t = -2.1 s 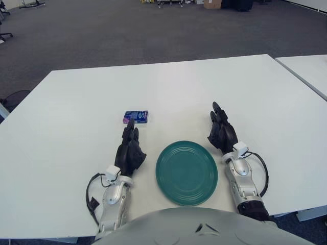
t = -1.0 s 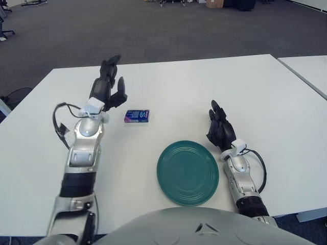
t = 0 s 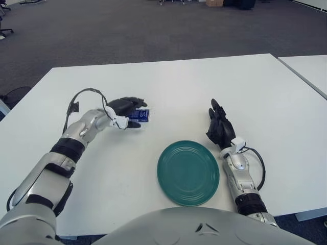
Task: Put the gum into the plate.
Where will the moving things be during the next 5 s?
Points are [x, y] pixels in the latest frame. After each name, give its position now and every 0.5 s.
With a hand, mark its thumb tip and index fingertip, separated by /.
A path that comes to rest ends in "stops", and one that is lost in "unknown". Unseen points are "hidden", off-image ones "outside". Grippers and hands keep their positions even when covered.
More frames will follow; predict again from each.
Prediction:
blue gum pack: [137, 116] [136, 111] [136, 108] [134, 108] [131, 109] [129, 110] [129, 110] [129, 111] [129, 89] [149, 98] [172, 142]
left robot hand: [140, 126]/[147, 105] [137, 126]/[144, 106] [139, 126]/[144, 105] [138, 124]/[141, 104] [136, 119]/[138, 104] [135, 116]/[136, 105] [134, 115]/[136, 105] [134, 116]/[137, 105] [135, 93]/[137, 83] [153, 102]/[159, 90] [175, 150]/[184, 141]

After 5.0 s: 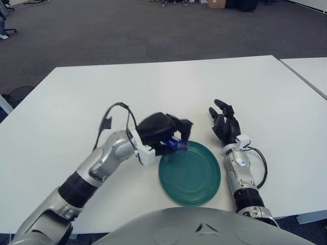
blue gum pack: [172, 142] [179, 170] [182, 177] [184, 176] [188, 173] [184, 178] [181, 183] stops
left robot hand: [175, 150]/[184, 141] [177, 173]/[192, 169] [178, 181]/[194, 177] [186, 183]/[204, 171] [190, 186]/[214, 164] [190, 190]/[218, 159] [184, 187]/[219, 151] [183, 167]/[211, 127] [162, 110]/[166, 86] [141, 125]/[138, 112] [136, 129]/[132, 118]
right robot hand: [210, 108]/[215, 100] [210, 107]/[215, 100] [211, 107]/[215, 99] [212, 106]/[218, 99] [214, 105]/[223, 99] [215, 106]/[226, 99] [216, 105]/[228, 99] [206, 109]/[212, 102] [204, 109]/[209, 101] stops

